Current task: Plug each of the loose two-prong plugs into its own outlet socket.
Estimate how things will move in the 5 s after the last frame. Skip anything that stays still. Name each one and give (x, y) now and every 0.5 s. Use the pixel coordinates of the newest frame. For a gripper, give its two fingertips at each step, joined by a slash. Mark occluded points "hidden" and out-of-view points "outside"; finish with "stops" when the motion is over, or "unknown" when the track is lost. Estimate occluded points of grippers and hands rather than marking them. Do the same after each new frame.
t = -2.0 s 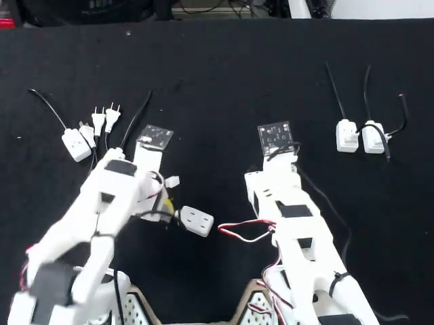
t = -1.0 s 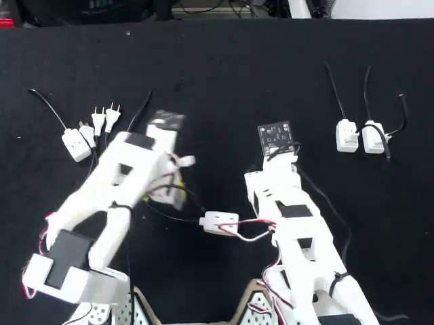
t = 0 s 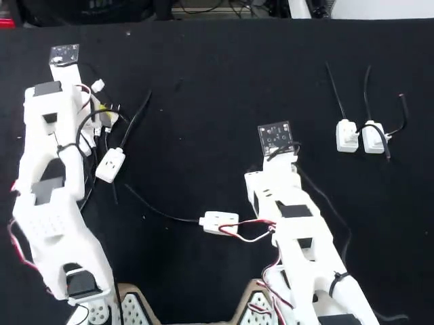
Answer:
white outlet socket with black cord: (111, 165) (110, 165) (124, 167) (137, 171) stops
white two-prong plug with black cord: hidden hidden hidden (93, 119) hidden hidden hidden (186, 191) (186, 191) (186, 191) hidden
left gripper: (105, 122)/(83, 131) (99, 123)/(83, 132) (98, 119)/(86, 125) (97, 114)/(88, 119) (126, 132)/(117, 137) (148, 150)/(137, 154) (146, 159)/(131, 163) (144, 168)/(125, 172) (136, 175)/(116, 178) (128, 178)/(109, 180) (128, 178)/(108, 180)
right gripper: (256, 179)/(275, 176) (256, 179)/(275, 176) (256, 179)/(275, 176) (256, 179)/(275, 176) (256, 179)/(275, 176) (249, 181)/(269, 177) (232, 186)/(254, 180) (215, 192)/(239, 183) (192, 192)/(216, 182) (176, 192)/(197, 182) (178, 193)/(194, 184)

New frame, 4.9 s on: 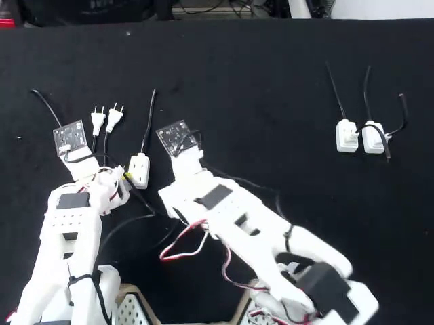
left gripper: (128, 178)/(109, 180) (126, 176)/(105, 179) (123, 173)/(102, 178) (123, 173)/(101, 178) (123, 173)/(101, 178) (123, 173)/(101, 178) (123, 173)/(101, 178) (123, 173)/(101, 178) (124, 174)/(100, 178) (133, 173)/(104, 177) (141, 173)/(109, 176)
right gripper: (178, 195)/(195, 186) (179, 186)/(193, 178) (181, 177)/(192, 171) (218, 182)/(226, 175) (264, 190)/(270, 181) (268, 196)/(274, 187) (266, 198)/(272, 189) (250, 191)/(257, 182) (190, 210)/(197, 200) (177, 209)/(184, 199) (163, 208)/(171, 198)

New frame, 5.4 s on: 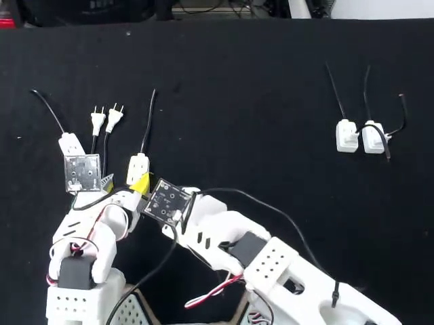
white outlet socket with black cord: hidden hidden hidden hidden hidden (220, 223) (220, 223) (220, 223) (220, 222) (222, 210) (224, 209)
white two-prong plug with black cord: hidden (162, 203) (162, 202) (162, 202) (164, 201) (196, 179) hidden hidden hidden hidden hidden
left gripper: (149, 173)/(113, 175) (149, 173)/(113, 175) (149, 173)/(113, 175) (149, 173)/(113, 175) (150, 174)/(114, 175) (150, 177)/(115, 178) (148, 177)/(113, 179) (144, 177)/(109, 180) (140, 177)/(106, 181) stops
right gripper: (153, 208)/(161, 197) (155, 210)/(164, 199) (155, 210)/(164, 198) (155, 209)/(164, 198) (156, 206)/(166, 196) (190, 182)/(201, 175) (203, 189)/(214, 181) (209, 204)/(219, 197) (215, 219)/(224, 212) (234, 214)/(243, 206) (242, 211)/(251, 203)

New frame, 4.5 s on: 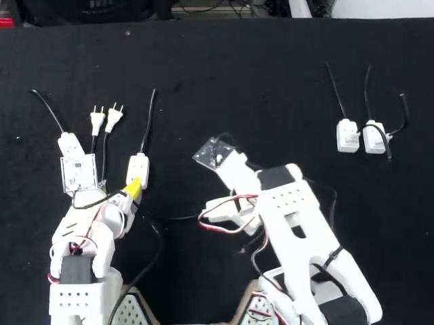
white two-prong plug with black cord: hidden hidden (242, 205) (236, 200) (235, 197) (239, 194) (239, 195) (239, 200) (235, 200) (231, 201) (227, 202)
left gripper: (140, 177)/(106, 181) (139, 177)/(105, 181) (139, 177)/(105, 181) (141, 177)/(107, 181) (149, 180)/(115, 181) stops
right gripper: (234, 214)/(243, 206) (242, 211)/(251, 203) (238, 208)/(248, 201) (232, 203)/(242, 196) (231, 200)/(241, 193) (234, 198)/(244, 191) (234, 198)/(244, 192) (233, 202)/(244, 196) (231, 202)/(241, 196) (223, 198)/(237, 190) (216, 193)/(233, 183)

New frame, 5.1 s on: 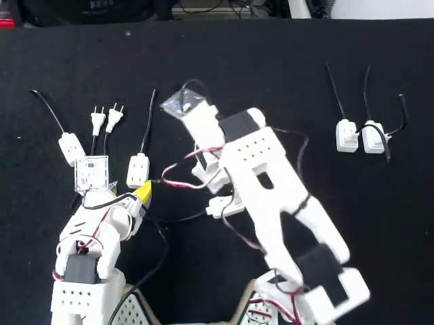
white outlet socket with black cord: (226, 205) (226, 206) (226, 206) hidden (243, 209) (271, 186) (310, 153) (323, 134) (325, 139) (327, 142) hidden
left gripper: (151, 180)/(117, 181) (143, 179)/(108, 182) (134, 178)/(100, 183) (123, 174)/(89, 183) (117, 172)/(83, 183) stops
right gripper: (214, 192)/(233, 182) (218, 203)/(230, 190) (221, 213)/(227, 197) (225, 215)/(230, 198) (233, 216)/(242, 200) (265, 190)/(280, 181) (301, 153)/(320, 151) (314, 134)/(333, 135) (316, 127)/(337, 128) (323, 108)/(346, 112) (282, 104)/(309, 103)

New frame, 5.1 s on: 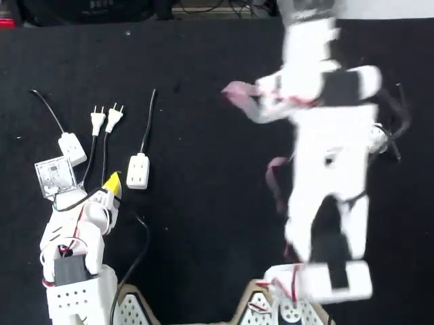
white outlet socket with black cord: (138, 171) (138, 171) (138, 171) (138, 171) (138, 171) (137, 181) (135, 191) (136, 208) (138, 214) (146, 215) (142, 214)
left gripper: (117, 172)/(83, 183) (117, 172)/(83, 183) (77, 156)/(36, 170) (86, 161)/(52, 167) (144, 165)/(117, 166) (146, 172)/(123, 173) (149, 180)/(130, 180) (152, 194)/(134, 194) (141, 201)/(120, 201) (156, 213)/(132, 211) (149, 209)/(126, 207)
right gripper: (271, 106)/(298, 104) (220, 167)/(241, 158) (214, 178)/(234, 169) (214, 178)/(234, 169) (224, 172)/(245, 164) (224, 172)/(245, 164) (224, 172)/(245, 164) (224, 172)/(245, 164) (229, 171)/(250, 163) (242, 167)/(263, 162) (248, 165)/(270, 162)

